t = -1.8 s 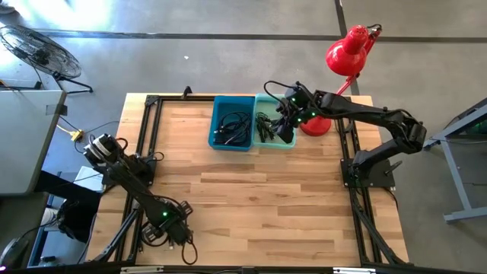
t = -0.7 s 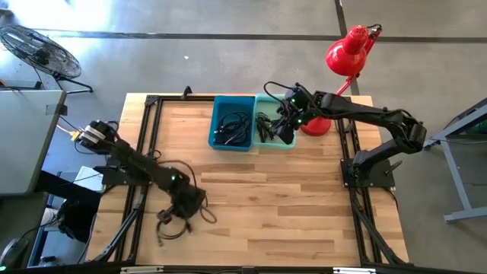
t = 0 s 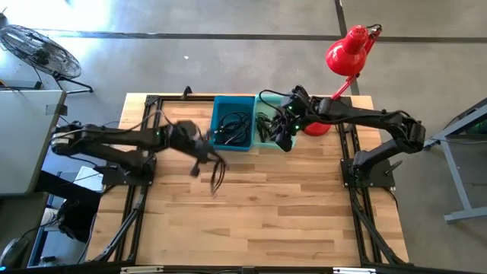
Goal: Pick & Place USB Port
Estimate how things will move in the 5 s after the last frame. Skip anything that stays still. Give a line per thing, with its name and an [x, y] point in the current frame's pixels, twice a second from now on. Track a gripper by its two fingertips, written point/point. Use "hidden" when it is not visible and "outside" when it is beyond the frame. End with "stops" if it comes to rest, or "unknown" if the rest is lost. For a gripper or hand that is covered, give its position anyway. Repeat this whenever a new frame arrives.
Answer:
coiled black USB cable: [218, 175] [227, 130] [229, 129] [231, 129] stops
robot's left gripper: [224, 165]/[223, 166] [227, 115]/[227, 116] [232, 114]/[232, 115] [229, 110]/[229, 111] [231, 110]/[230, 116] [229, 102]/[227, 114] [228, 87]/[226, 102] [176, 92]/[178, 110] [166, 106]/[171, 122] [172, 128]/[172, 130] [174, 135]/[174, 135]
robot's right gripper: [270, 140]/[272, 135] [267, 138]/[268, 134] [266, 137]/[267, 134] [266, 136]/[266, 132] [265, 136]/[266, 132] [266, 140]/[266, 136] [275, 129]/[273, 124] [332, 113]/[331, 107] [349, 107]/[349, 107] [340, 110]/[340, 110] [350, 129]/[350, 129]

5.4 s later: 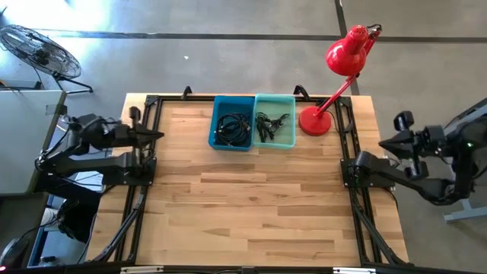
robot's left gripper: [168, 135]/[168, 135] [170, 138]/[170, 138] [186, 146]/[186, 146] [191, 153]/[191, 153] [189, 162]/[189, 162] [189, 167]/[189, 167] [189, 167]/[189, 167] [189, 167]/[189, 167] [190, 165]/[190, 165] [190, 160]/[190, 160] [192, 168]/[192, 168]
robot's right gripper: [375, 141]/[375, 141] [354, 145]/[354, 145] [330, 139]/[330, 139] [316, 139]/[316, 139] [308, 146]/[308, 146] [306, 152]/[306, 152] [309, 148]/[309, 148] [309, 150]/[309, 150] [307, 153]/[307, 153] [306, 150]/[306, 150] [307, 148]/[307, 148]

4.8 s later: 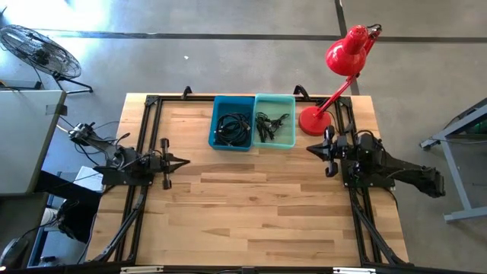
robot's left gripper: [190, 163]/[190, 163] [190, 177]/[190, 177] [188, 176]/[188, 176] [187, 181]/[187, 181] [187, 181]/[187, 181] [189, 171]/[189, 171] [192, 155]/[192, 155] stops
robot's right gripper: [306, 149]/[306, 149] [307, 148]/[307, 148] [307, 148]/[307, 148] [307, 145]/[307, 145] [307, 144]/[307, 144] [306, 151]/[306, 151] [306, 160]/[306, 160] [306, 156]/[306, 156] stops

